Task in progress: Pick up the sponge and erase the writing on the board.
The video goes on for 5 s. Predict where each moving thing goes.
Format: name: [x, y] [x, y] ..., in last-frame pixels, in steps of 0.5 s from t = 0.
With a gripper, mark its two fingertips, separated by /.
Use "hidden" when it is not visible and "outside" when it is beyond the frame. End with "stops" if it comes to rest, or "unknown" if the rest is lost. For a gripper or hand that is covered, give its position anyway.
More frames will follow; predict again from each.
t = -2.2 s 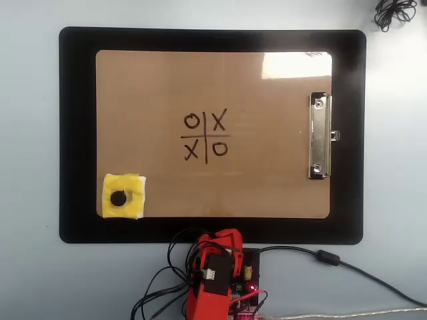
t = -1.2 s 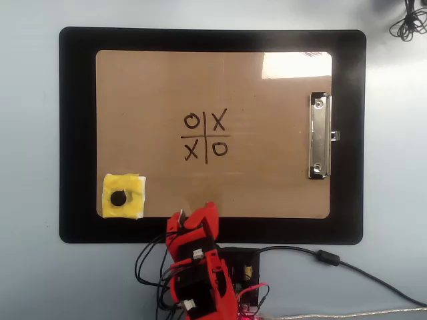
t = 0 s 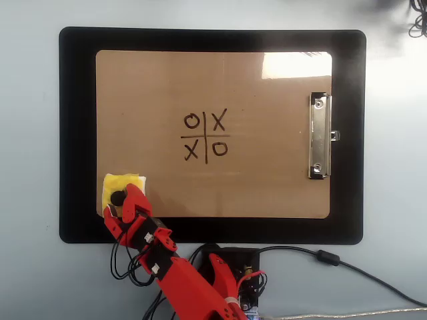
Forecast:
yellow sponge with black knob: [123, 196] [123, 196] [127, 193] [158, 167] [189, 142] [215, 127] [222, 153] [226, 163] [220, 162] [216, 152] [206, 133]
red robot gripper: [108, 206]/[129, 185] [109, 203]/[126, 184] [113, 198]/[130, 181] [146, 168]/[164, 157] [178, 138]/[197, 133] [205, 118]/[226, 119] [212, 144]/[232, 145] [216, 153]/[236, 155] [209, 152]/[229, 152] [206, 142]/[226, 142] [196, 124]/[216, 123]

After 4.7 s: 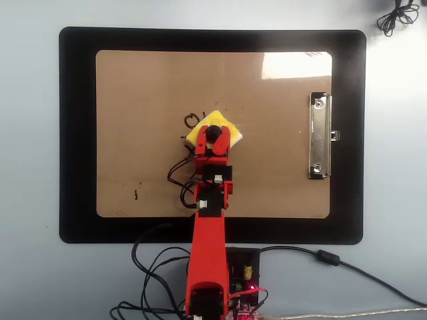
yellow sponge with black knob: [214, 137] [200, 131] [197, 151] [203, 174] [210, 178] [209, 146] [203, 137] [197, 157] [187, 146] [177, 135] [184, 127]
red robot gripper: [204, 127]/[224, 127] [190, 121]/[210, 120] [187, 142]/[206, 140] [193, 164]/[213, 163] [200, 168]/[220, 167] [200, 135]/[219, 135] [193, 126]/[213, 125] [187, 145]/[206, 143] [178, 133]/[195, 131] [168, 120]/[183, 118] [175, 110]/[189, 109]

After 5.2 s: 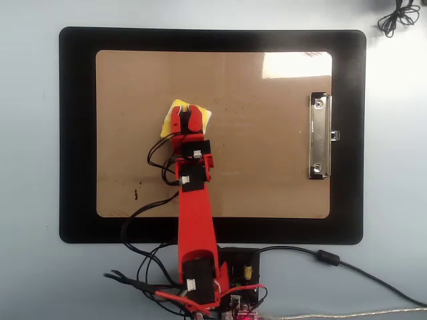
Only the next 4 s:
yellow sponge with black knob: [186, 123] [196, 166] [198, 170] [176, 158] [127, 188] [118, 194] stops
red robot gripper: [177, 107]/[192, 106] [188, 150]/[203, 149] [190, 155]/[204, 153] [164, 144]/[179, 140] [108, 182]/[121, 172] [96, 186]/[111, 173] [119, 196]/[137, 184] [156, 214]/[175, 205] [193, 232]/[214, 227]

